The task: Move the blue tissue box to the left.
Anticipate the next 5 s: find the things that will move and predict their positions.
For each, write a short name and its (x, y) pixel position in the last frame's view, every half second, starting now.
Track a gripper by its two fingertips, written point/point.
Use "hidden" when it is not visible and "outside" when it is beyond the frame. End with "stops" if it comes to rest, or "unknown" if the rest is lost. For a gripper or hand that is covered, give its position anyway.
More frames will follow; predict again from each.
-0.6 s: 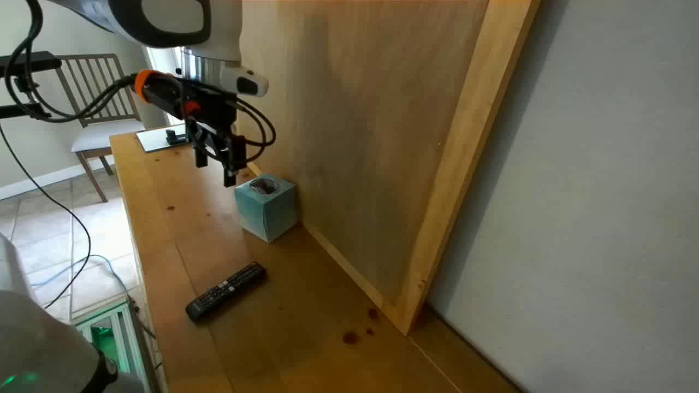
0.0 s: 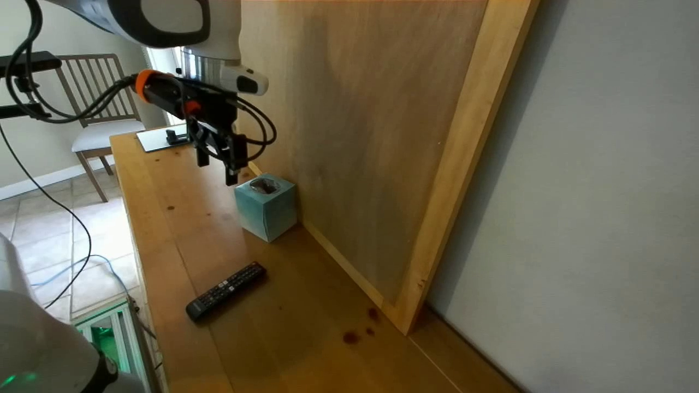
blue tissue box: (266, 206) (266, 206) (266, 206) (266, 206) (266, 206) (266, 206) (266, 206) (264, 206) (252, 201) (231, 192) (209, 183)
gripper: (232, 184)/(207, 167) (252, 168)/(226, 156) (252, 175)/(230, 162) (258, 176)/(236, 163) (277, 186)/(256, 172) (283, 198)/(263, 183) (286, 206)/(266, 190) (281, 209)/(269, 199) (270, 204)/(268, 203) (246, 199)/(245, 198) (223, 182)/(222, 181)

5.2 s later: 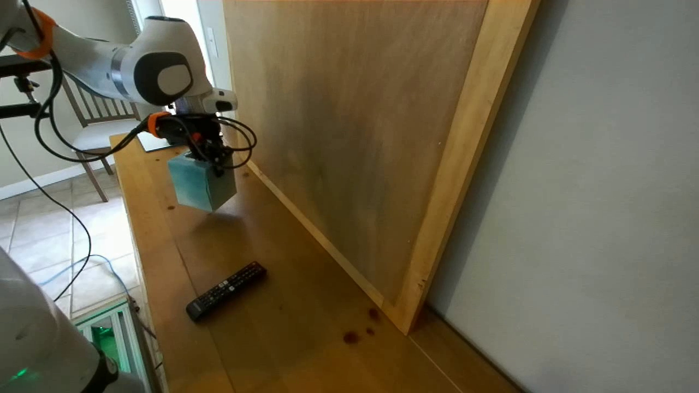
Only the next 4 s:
gripper: (221, 175)/(219, 175) (221, 175)/(219, 174) (220, 173)/(218, 173) (223, 167)/(221, 167) (223, 161)/(221, 161) (220, 159)/(219, 159) (224, 152)/(212, 152) (222, 138)/(195, 137) (194, 119)/(168, 115)

